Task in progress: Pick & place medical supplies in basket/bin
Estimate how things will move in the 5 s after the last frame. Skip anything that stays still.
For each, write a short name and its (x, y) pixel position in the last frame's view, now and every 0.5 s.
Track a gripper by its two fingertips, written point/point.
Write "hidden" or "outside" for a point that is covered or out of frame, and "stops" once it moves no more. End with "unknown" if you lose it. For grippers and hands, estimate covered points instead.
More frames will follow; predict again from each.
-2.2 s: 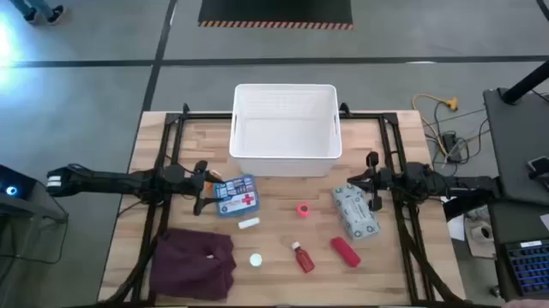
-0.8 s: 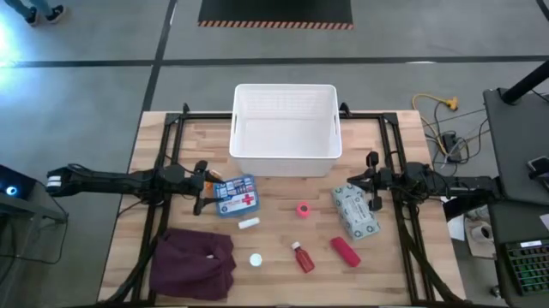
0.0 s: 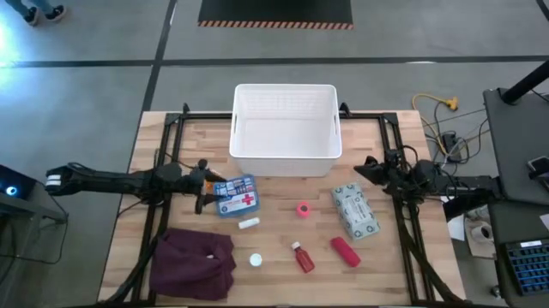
orange pill bottle: (213, 180) (213, 180) (213, 180) (213, 180) (213, 180) hidden hidden (217, 177) (207, 148) (239, 126) (276, 136)
robot's left gripper: (227, 182)/(227, 195) (227, 170)/(224, 171) (211, 166)/(219, 169) (198, 176)/(207, 181) (204, 172)/(213, 177) (208, 176)/(216, 182) (215, 174)/(221, 183) (211, 175)/(215, 182) (209, 162)/(213, 167) (245, 132)/(249, 137) (272, 125)/(276, 133)
robot's right gripper: (353, 167)/(353, 167) (364, 142)/(364, 142) (352, 150)/(352, 150) (344, 157)/(345, 157) (343, 160)/(349, 158) (340, 169)/(351, 165) (339, 169)/(350, 165) (339, 168)/(349, 166) (337, 157)/(346, 155) (342, 154)/(351, 151) (345, 156)/(354, 152)

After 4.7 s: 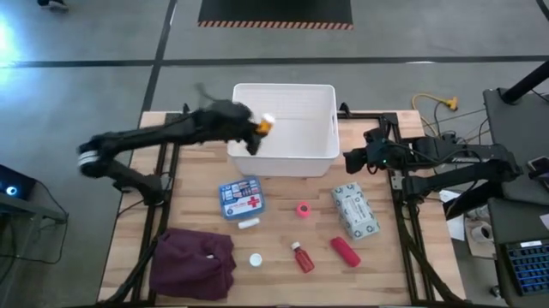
orange pill bottle: (265, 124) (283, 144) (287, 150) (287, 150) (287, 150) (287, 150) (287, 150) (287, 150) (289, 139) (291, 127) (292, 121)
small pink tape roll: (303, 210) (303, 210) (303, 210) (303, 210) hidden hidden (281, 181) (290, 127) (276, 139) (263, 150) (255, 157)
robot's left gripper: (262, 128)/(267, 133) (276, 117)/(281, 129) (253, 123)/(259, 140) (202, 143)/(211, 153) (188, 141)/(196, 151) (186, 135)/(193, 148) (188, 134)/(195, 148) (196, 136)/(203, 148) (203, 155)/(210, 167) (211, 161)/(218, 170) (211, 160)/(218, 169)
robot's right gripper: (344, 154)/(353, 151) (345, 158)/(354, 153) (337, 187)/(346, 174) (315, 209)/(322, 198) (303, 210)/(313, 203) (300, 210)/(307, 207) (292, 176)/(292, 175) (298, 123)/(303, 121) (309, 154)/(320, 143) (341, 233)/(352, 222) (344, 266)/(356, 254)

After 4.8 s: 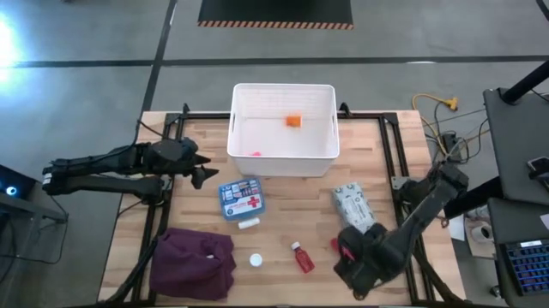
red bandage roll: (345, 252) (344, 252) (343, 250) (329, 234) (311, 191) (295, 137) (286, 131) (283, 135) (285, 135) (281, 138) (281, 138)
robot's left gripper: (211, 160)/(218, 169) (211, 161)/(218, 170) (211, 161)/(218, 170) (211, 161)/(218, 171) (216, 158)/(222, 169) (217, 166)/(221, 176) (222, 193)/(222, 207) (234, 216)/(234, 232) (246, 225)/(248, 241) (248, 218)/(251, 233) (248, 216)/(250, 231)
robot's right gripper: (346, 257)/(357, 245) (347, 264)/(358, 253) (342, 253)/(353, 244) (333, 252)/(336, 249) (320, 139)/(324, 138) (295, 115)/(305, 113) (308, 142)/(323, 128) (327, 182)/(342, 166) (343, 214)/(357, 199) stops

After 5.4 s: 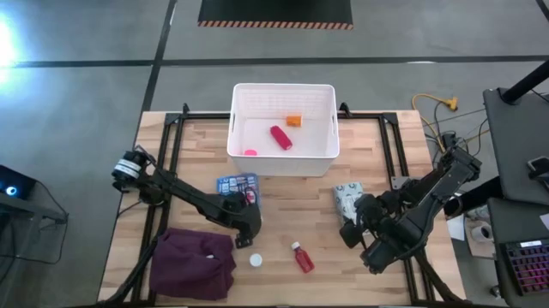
white gauze roll: (252, 222) hidden (285, 207) (281, 137) hidden hidden hidden hidden hidden hidden hidden
robot's left gripper: (250, 216)/(253, 231) (251, 221)/(253, 227) (282, 207)/(282, 208) (277, 118)/(279, 122) (268, 126)/(275, 140) (238, 149)/(244, 163) (207, 155)/(211, 167) (200, 151)/(203, 164) (207, 161)/(209, 172) (203, 160)/(205, 171) (207, 158)/(211, 168)
robot's right gripper: (344, 215)/(360, 203) (343, 215)/(359, 202) (337, 207)/(352, 192) (332, 198)/(348, 185) (327, 225)/(338, 207) (307, 273)/(317, 256) (306, 268)/(319, 255) (298, 267)/(312, 254) (308, 256)/(309, 236) (307, 254)/(303, 235) (312, 255)/(308, 237)

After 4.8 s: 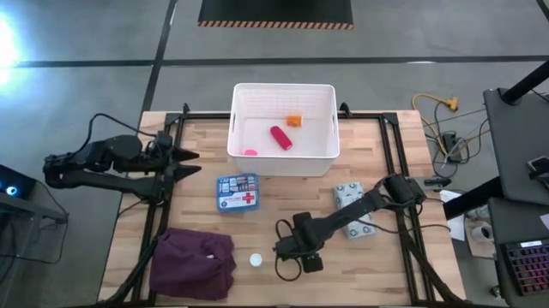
red bottle with white cap: hidden hidden (300, 158) (305, 116) (304, 140) stops
robot's left gripper: (205, 158)/(208, 168) (211, 159)/(215, 170) (196, 148)/(199, 160) (196, 152)/(200, 164) (209, 158)/(214, 167) (215, 200)/(212, 213) (223, 214)/(220, 230) (246, 232)/(246, 249) (257, 247)/(259, 264) (252, 253)/(255, 269) (259, 254)/(263, 269)
robot's right gripper: (308, 254)/(304, 236) (307, 252)/(304, 240) (294, 213)/(298, 207) (300, 123)/(309, 117) (297, 119)/(311, 103) (294, 170)/(307, 153) (316, 206)/(333, 193) (325, 214)/(340, 199) (337, 225)/(348, 207) (340, 227)/(353, 210) (340, 227)/(353, 210)

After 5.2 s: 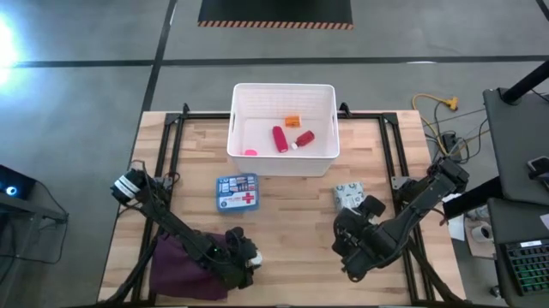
white pill bottle: (256, 258) (252, 198) (248, 137) (254, 133) (262, 142) (272, 146) stops
blue first aid kit: (238, 192) (238, 192) (238, 192) (238, 192) (238, 192) (238, 192) (238, 192) (238, 192) (238, 193) (254, 208) (258, 210)
robot's left gripper: (258, 252)/(261, 266) (261, 233)/(263, 243) (250, 134)/(253, 145) (248, 106)/(251, 113) (249, 108)/(253, 118) (216, 129)/(220, 142) (209, 164)/(214, 170) (220, 163)/(220, 163) (225, 175)/(225, 175) (237, 198)/(237, 198) (239, 211)/(239, 211)
robot's right gripper: (340, 226)/(352, 209) (335, 221)/(348, 205) (330, 208)/(345, 193) (328, 196)/(345, 185) (327, 187)/(345, 178) (329, 187)/(346, 176) (310, 215)/(322, 202) (298, 223)/(300, 222) (284, 218)/(284, 218) (279, 209)/(279, 209) (276, 224)/(276, 224)

